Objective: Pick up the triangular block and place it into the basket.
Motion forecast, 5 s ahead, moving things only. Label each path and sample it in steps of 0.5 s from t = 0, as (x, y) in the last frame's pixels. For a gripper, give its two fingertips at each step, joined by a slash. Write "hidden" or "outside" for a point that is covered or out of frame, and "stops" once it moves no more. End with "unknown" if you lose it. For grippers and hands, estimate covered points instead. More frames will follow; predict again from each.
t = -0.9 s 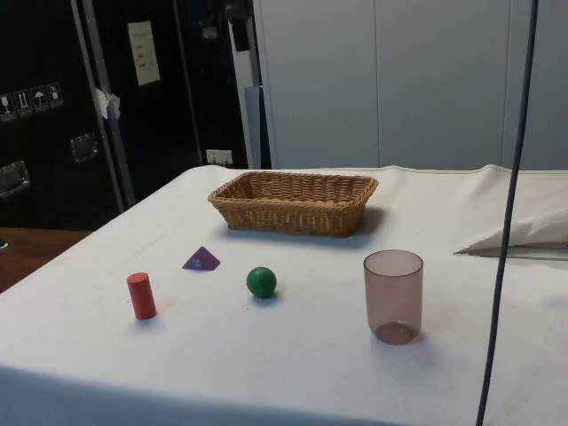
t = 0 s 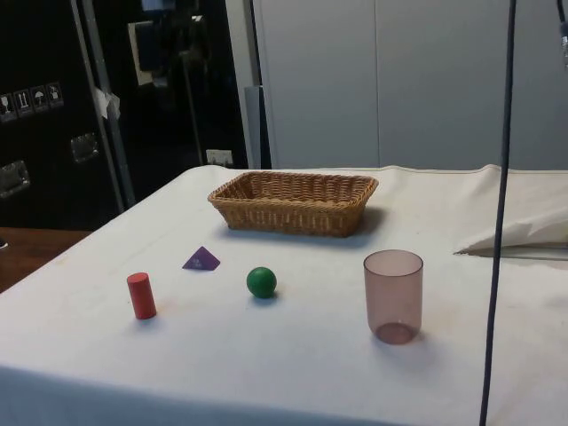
purple triangular block: (201, 260) (201, 260) (201, 260) (201, 260) (201, 260) (201, 260) (201, 260) (198, 237) (195, 215) (190, 185) (188, 166)
black robot gripper: (167, 107)/(200, 93) (159, 138)/(194, 120) (169, 169)/(201, 148) (180, 194)/(209, 172) (184, 218)/(209, 198) (187, 242)/(208, 223) (191, 266)/(208, 248) (187, 244)/(202, 230) (184, 222)/(196, 211) (179, 192)/(190, 182) (176, 173)/(188, 163)

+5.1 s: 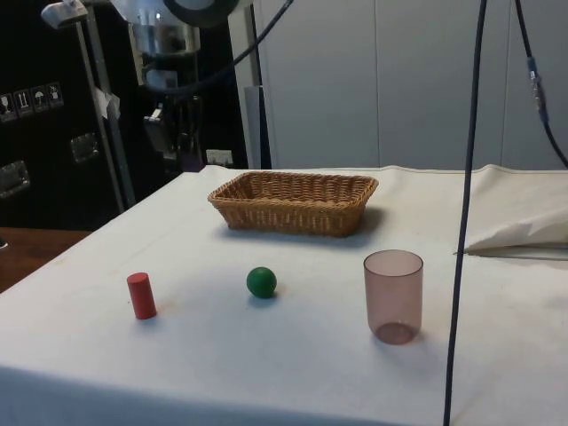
purple triangular block: (188, 162) (201, 159) (223, 157) (249, 161) (271, 168) (283, 177) (280, 190) (279, 195) (281, 188) stops
black robot gripper: (176, 170)/(188, 160) (189, 166)/(201, 157) (213, 163)/(223, 154) (239, 167)/(249, 158) (262, 173)/(271, 165) (274, 183)/(283, 174) (272, 195)/(281, 187) (271, 201)/(280, 192) (268, 200)/(282, 186) (266, 195)/(284, 177) (267, 186)/(285, 168)

